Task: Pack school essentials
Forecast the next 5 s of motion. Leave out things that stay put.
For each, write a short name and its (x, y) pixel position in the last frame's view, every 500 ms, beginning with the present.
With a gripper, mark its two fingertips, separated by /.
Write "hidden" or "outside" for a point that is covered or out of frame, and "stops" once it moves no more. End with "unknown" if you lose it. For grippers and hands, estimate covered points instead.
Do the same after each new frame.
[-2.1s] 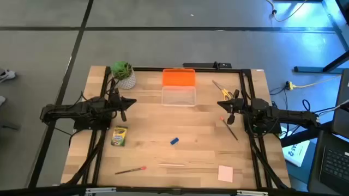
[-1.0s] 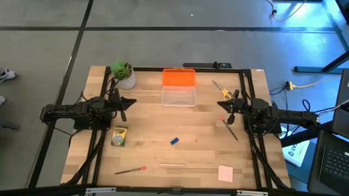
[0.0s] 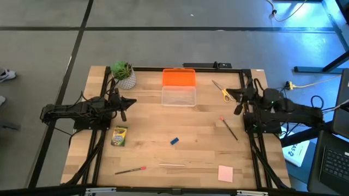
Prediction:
dark pencil with red eraser cap: (229, 128) (229, 128) (229, 128) (229, 128) (229, 128) (229, 128) (229, 128) (228, 128) (227, 127) (220, 121) (201, 100)
robot's left gripper: (137, 101)/(137, 101) (137, 100)/(137, 101) (134, 95)/(134, 95) (143, 94)/(143, 94) (144, 94)/(144, 94) (147, 100)/(147, 100) stops
robot's right gripper: (226, 90)/(226, 90) (221, 92)/(221, 92) (225, 101)/(225, 101) (226, 106)/(227, 105) (221, 110)/(224, 107) (221, 122)/(225, 118) (219, 120)/(223, 117) (220, 121)/(223, 118) (221, 120)/(221, 120) (210, 116)/(211, 115) (191, 91)/(192, 90)

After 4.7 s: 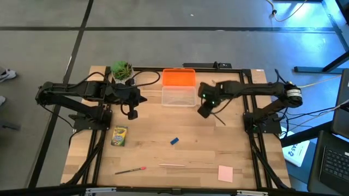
dark pencil with red eraser cap: (215, 115) (191, 90) (178, 86) (178, 89) (178, 91) (178, 94) (179, 97) (179, 100) stops
robot's left gripper: (147, 100)/(147, 100) (147, 100)/(147, 100) (147, 100)/(147, 100) (147, 100)/(147, 100) (147, 100)/(147, 100) (147, 100)/(147, 100) (146, 100)/(146, 100) (147, 100)/(147, 100) (148, 100)/(148, 100) (148, 100)/(148, 100) (147, 114)/(147, 114)
robot's right gripper: (204, 106)/(205, 105) (181, 86)/(182, 84) (169, 85)/(169, 83) (169, 88)/(170, 87) (168, 88)/(169, 86) (170, 86)/(171, 83) (187, 78)/(188, 75) (206, 77)/(208, 74) (211, 101)/(213, 98) (216, 105)/(218, 104) (202, 113)/(202, 110)

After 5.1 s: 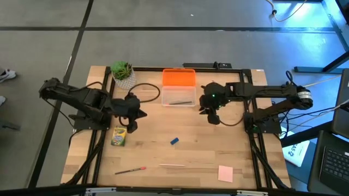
blue eraser: (174, 141) (174, 141) (174, 141) (174, 141) (174, 141) (174, 141) (174, 141) (174, 141) (174, 141) (174, 136) (175, 122)
robot's right gripper: (199, 114)/(199, 111) (191, 122)/(190, 119) (191, 123)/(189, 116) (179, 136)/(175, 129) (178, 140)/(174, 135) (178, 143)/(174, 138) (178, 142)/(175, 138) (179, 141)/(177, 139) (178, 141)/(177, 139) (176, 138)/(175, 136) (179, 116)/(178, 114)

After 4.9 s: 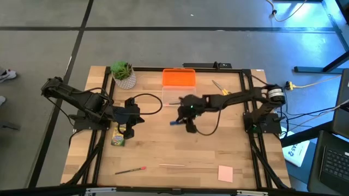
blue eraser: (174, 123) (178, 116) (182, 109) (187, 101) stops
robot's left gripper: (144, 122)/(144, 122) (145, 118)/(145, 118) (146, 114)/(146, 114) (146, 113)/(146, 113) (146, 113)/(146, 113) (146, 115)/(146, 115) (139, 133)/(139, 133) (130, 141)/(130, 141) (122, 149)/(122, 149) stops
robot's right gripper: (177, 123)/(177, 120) (185, 99)/(185, 97) (187, 101)/(187, 99) (189, 102)/(189, 100) (190, 103)/(190, 100) (190, 103)/(190, 99) (182, 98)/(182, 94) (178, 120)/(176, 115) (177, 150)/(176, 143) (175, 169)/(175, 163) (173, 167)/(173, 161)

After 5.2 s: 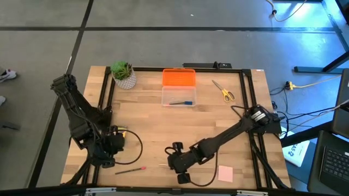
pale pink pen: (172, 165) (172, 165) (172, 165) (172, 165) (172, 163) (171, 157) stops
robot's right gripper: (171, 169)/(170, 163) (170, 168)/(169, 162) (169, 167)/(169, 162) (169, 165)/(169, 163) (168, 164)/(168, 163) (169, 155)/(169, 154) (167, 159)/(167, 158) (169, 160)/(169, 155) (168, 159)/(167, 155) (167, 157)/(166, 155) (166, 156)/(166, 156)

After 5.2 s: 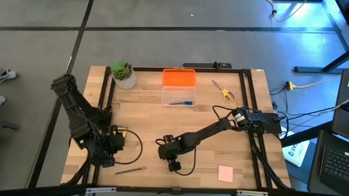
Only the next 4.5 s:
pale pink pen: (170, 156) (170, 156) (170, 156) (171, 150) (173, 134) (174, 111) (175, 97) (176, 96) (177, 98) (177, 100)
robot's left gripper: (122, 150)/(122, 150) (122, 150)/(122, 150) (122, 150)/(122, 150) (122, 150)/(122, 150) (122, 150)/(122, 150) (123, 149)/(123, 149) (129, 143)/(129, 143) (131, 140)/(131, 140) stops
robot's right gripper: (165, 156)/(165, 156) (165, 156)/(165, 156) (166, 157)/(166, 157) (166, 154)/(166, 153) (170, 133)/(170, 132) (172, 110)/(172, 110) (170, 96)/(170, 96) (172, 100)/(172, 99) (172, 103)/(172, 102) (171, 104)/(171, 103)

